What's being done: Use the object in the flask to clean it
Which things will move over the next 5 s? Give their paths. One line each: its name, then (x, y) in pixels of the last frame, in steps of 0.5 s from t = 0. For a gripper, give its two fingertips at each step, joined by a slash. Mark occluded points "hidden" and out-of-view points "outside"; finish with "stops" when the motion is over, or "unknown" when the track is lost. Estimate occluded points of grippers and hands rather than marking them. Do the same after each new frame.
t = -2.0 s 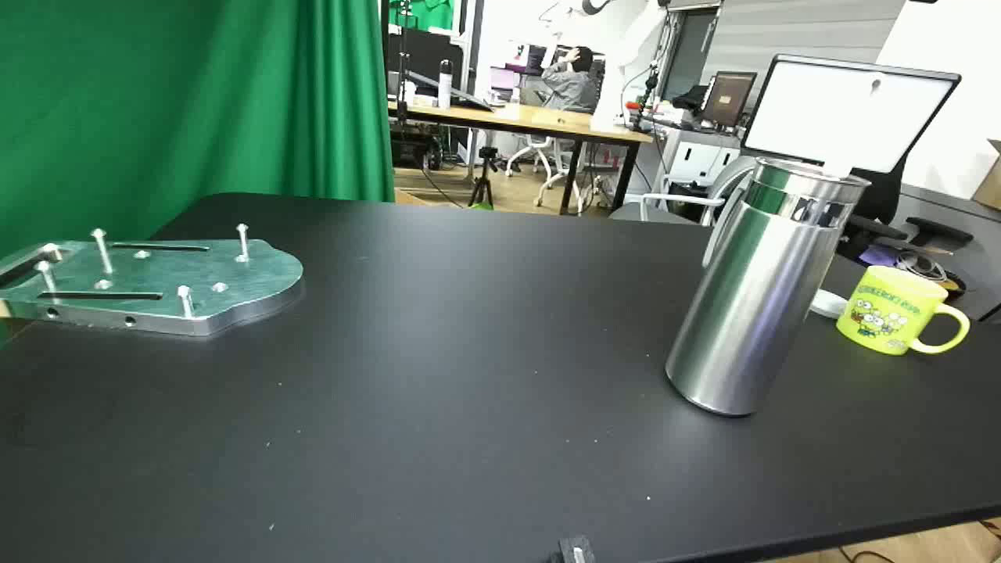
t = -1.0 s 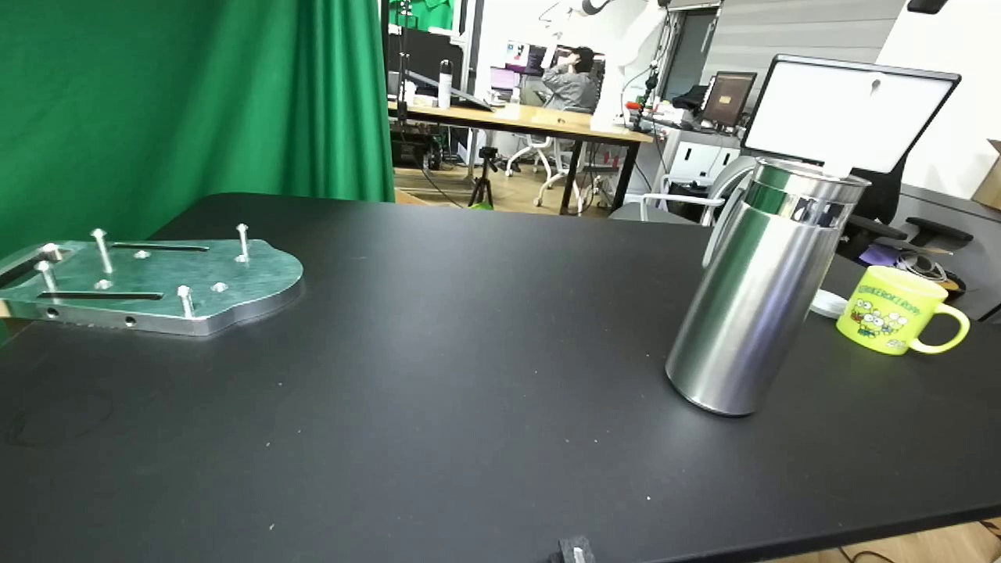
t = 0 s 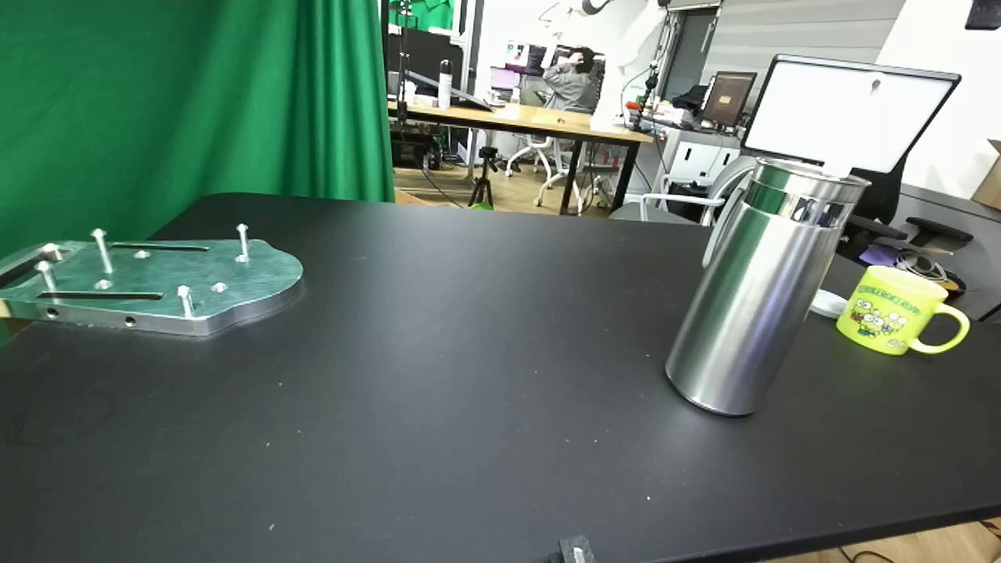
white bottle brush: (815, 216) (815, 216) (815, 216) (815, 216) (815, 216) (815, 216) (815, 216) (815, 216) (816, 215) (816, 196) (812, 157)
black robot gripper: (981, 28)/(999, 0) (957, 50)/(999, 1) (931, 71)/(999, 24) (928, 74)/(999, 27) (892, 93)/(959, 46) (841, 110)/(921, 71) (839, 115)/(916, 89) (842, 121)/(902, 113) (859, 126)/(886, 127) (868, 104)/(885, 105) (873, 58)/(891, 55)

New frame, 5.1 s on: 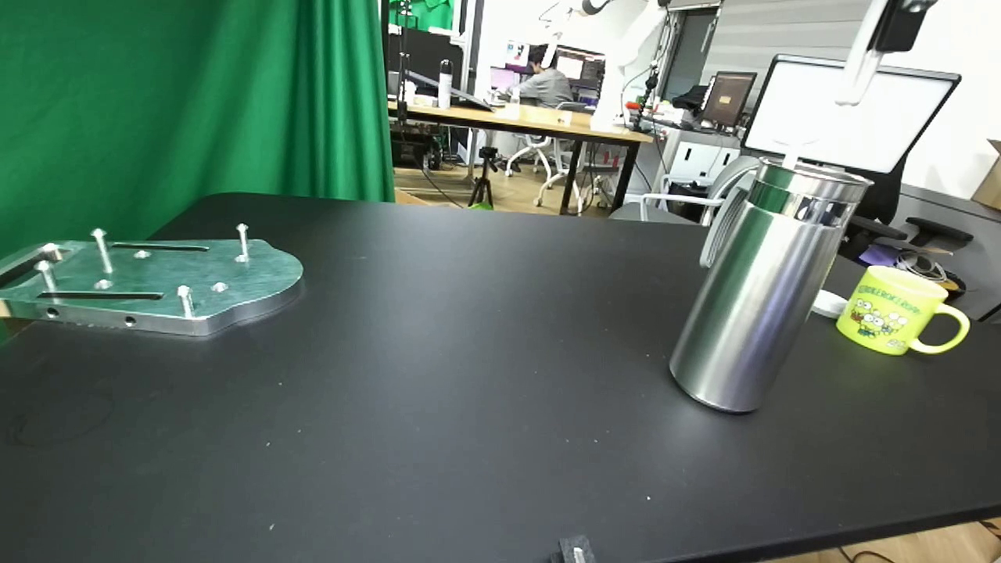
white bottle brush: (812, 152) (814, 130) (820, 200) (821, 212) (836, 145) (843, 133) (836, 154) (829, 175) (821, 186) (812, 126) (815, 181)
black robot gripper: (874, 52)/(891, 48) (880, 25)/(898, 21) (870, 117)/(885, 119) (860, 128)/(876, 131) (901, 47)/(920, 44) (914, 30)/(933, 27) (899, 59)/(917, 57) (883, 88)/(901, 87) (870, 102)/(887, 102) (870, 24)/(887, 19) (860, 92)/(877, 91)

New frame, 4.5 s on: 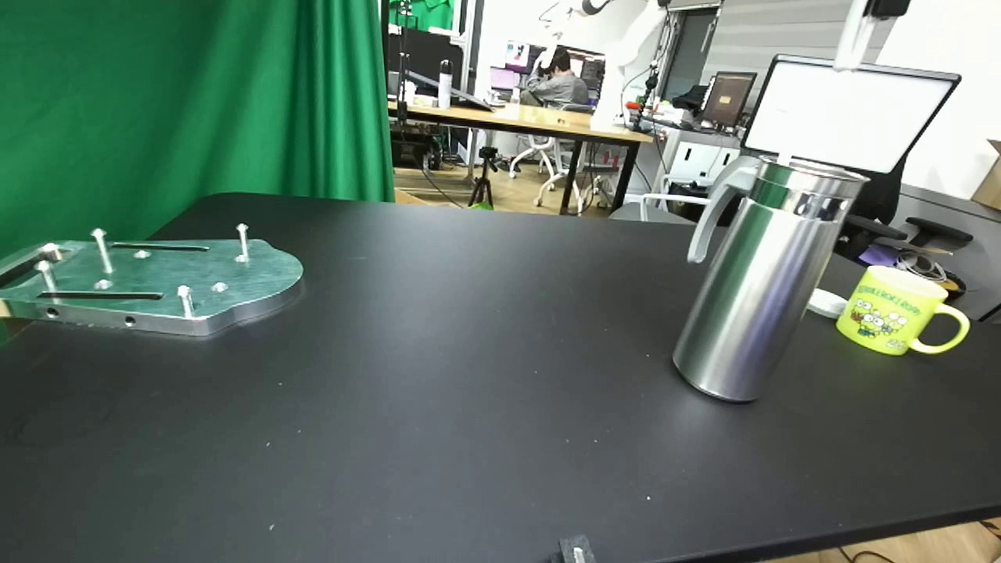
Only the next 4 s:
white bottle brush: (812, 122) (816, 186) (819, 207) (820, 164) (819, 140) (806, 210) (810, 163) (823, 152) (838, 210)
black robot gripper: (870, 19)/(887, 14) (860, 97)/(876, 96) (859, 123)/(875, 123) (870, 70)/(887, 67) (875, 40)/(892, 36) (840, 126)/(856, 127) (854, 69)/(871, 67) (875, 17)/(905, 11) (873, 9)/(932, 0)

